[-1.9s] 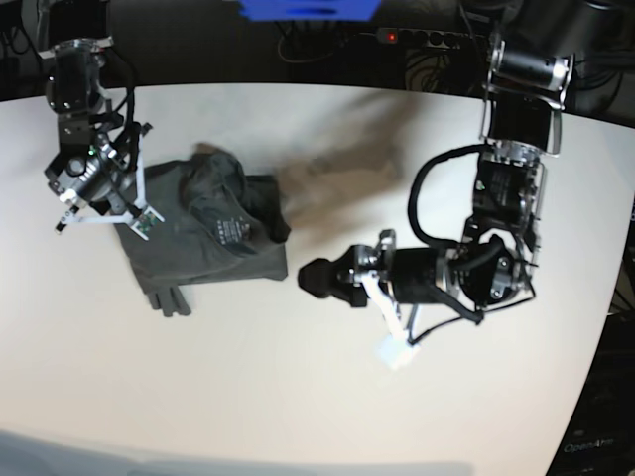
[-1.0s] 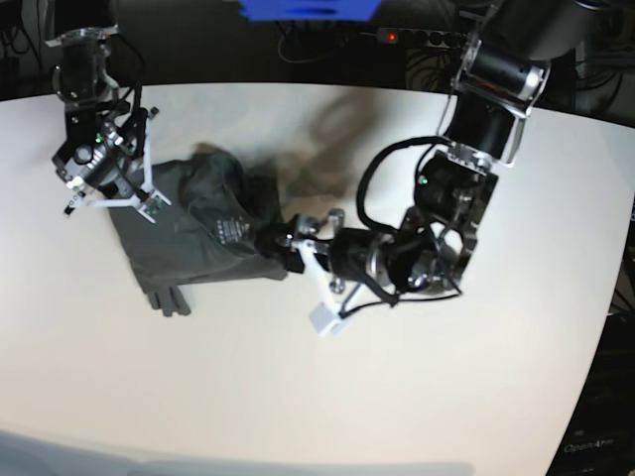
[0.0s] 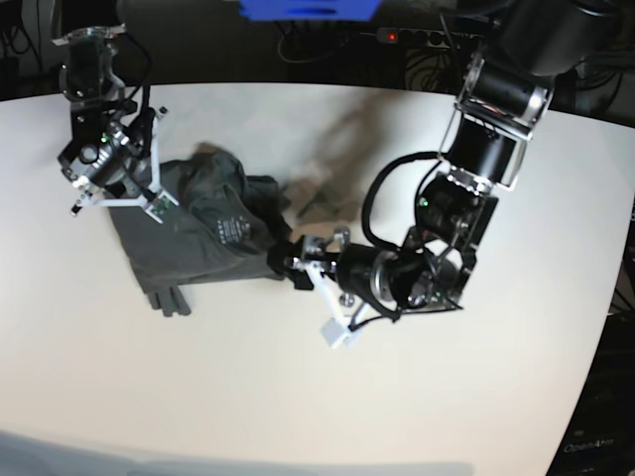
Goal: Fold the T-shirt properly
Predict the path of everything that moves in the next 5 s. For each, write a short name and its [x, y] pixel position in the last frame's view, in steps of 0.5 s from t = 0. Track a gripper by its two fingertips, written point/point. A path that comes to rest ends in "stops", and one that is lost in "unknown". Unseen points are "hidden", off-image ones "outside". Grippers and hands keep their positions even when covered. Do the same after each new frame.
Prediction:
dark grey T-shirt: [200, 225] [200, 225] [200, 225] [200, 225] [200, 225] [199, 225] [206, 231] [212, 237] stops
robot's left gripper: [300, 266]/[275, 261] [293, 254]/[268, 247] [299, 251]/[274, 244] [292, 251]/[266, 242] [284, 246]/[282, 245] [275, 264]/[272, 263] [271, 301]/[268, 301] [307, 291]/[304, 291] [297, 279]/[295, 278] stops
robot's right gripper: [135, 165]/[135, 165] [135, 165]/[135, 165] [136, 165]/[135, 165] [136, 165]/[135, 165] [136, 165]/[135, 165] [136, 164]/[135, 164] [135, 164]/[135, 164] [134, 180]/[134, 180] [162, 203]/[161, 203] [138, 243]/[137, 244] [158, 224]/[157, 225]

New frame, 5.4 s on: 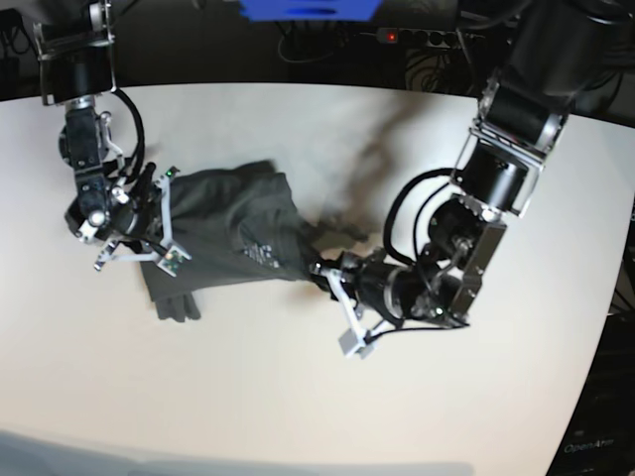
dark grey T-shirt: [218, 234] [224, 234] [224, 234] [224, 234] [221, 235] [213, 239] [208, 225] [209, 211] [208, 210] [203, 212] [189, 210]
robot's left gripper: [324, 280]/[321, 279] [341, 300]/[339, 299] [319, 268]/[317, 267] [268, 254]/[266, 253] [273, 239]/[271, 239] [263, 258]/[261, 258] [267, 310]/[265, 309] [252, 305]/[250, 304] [313, 233]/[311, 231] [304, 201]/[302, 200] [255, 240]/[253, 239]
robot's right gripper: [162, 221]/[161, 222] [167, 222]/[166, 222] [167, 220]/[167, 220] [168, 219]/[168, 220] [169, 216]/[169, 216] [166, 205]/[166, 205] [173, 174]/[172, 174] [188, 147]/[187, 148] [186, 152]/[185, 152] stops

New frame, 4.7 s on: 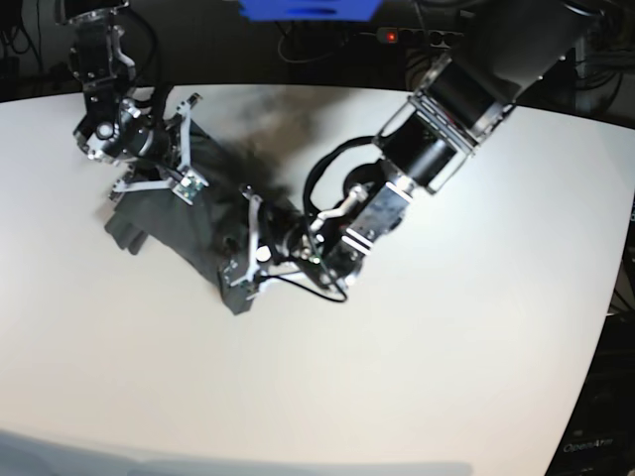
dark grey T-shirt: [201, 213] [181, 208] [160, 203] [166, 204] [173, 204] [179, 204] [179, 204] [178, 202] [174, 191] stops
robot's left gripper: [272, 218]/[271, 217] [263, 260]/[262, 259] [270, 274]/[268, 273] [278, 251]/[277, 250] [258, 246]/[256, 245] [256, 249]/[254, 248] [289, 281]/[287, 281] [360, 258]/[358, 257] [384, 220]/[382, 219] [390, 194]/[388, 192] [389, 180]/[387, 179]
robot's right gripper: [187, 153]/[186, 154] [168, 143]/[167, 143] [153, 145]/[153, 146] [170, 152]/[169, 153] [202, 157]/[201, 157] [212, 179]/[212, 180] [218, 202]/[218, 202] [171, 192]/[171, 193] [141, 153]/[140, 153] [141, 159]/[141, 160] [109, 191]/[108, 191]

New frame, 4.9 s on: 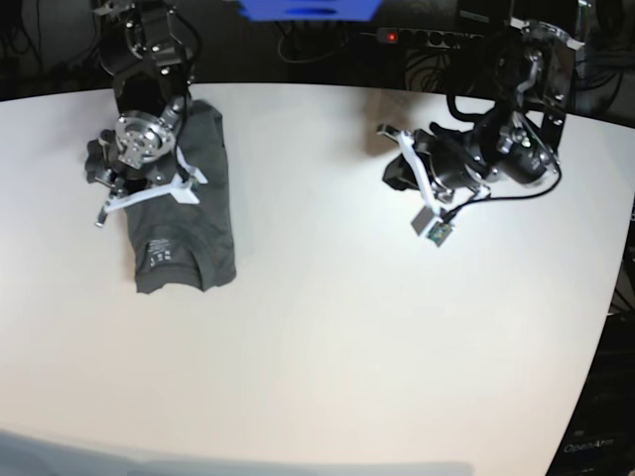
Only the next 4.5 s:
robot's left gripper: [389, 182]/[387, 181] [395, 172]/[393, 171] [416, 160]/[414, 158] [424, 116]/[423, 115] [441, 42]/[439, 41] [437, 21]/[436, 21] [414, 15]/[413, 15] [406, 32]/[405, 32] [425, 56]/[423, 56] [429, 63]/[427, 63]
robot's right gripper: [119, 187]/[119, 188] [101, 168]/[100, 169] [69, 123]/[69, 123] [41, 91]/[40, 91] [83, 23]/[83, 23] outside [186, 2]/[185, 2] [197, 11]/[196, 12] [191, 32]/[190, 32] [185, 35]/[185, 35]

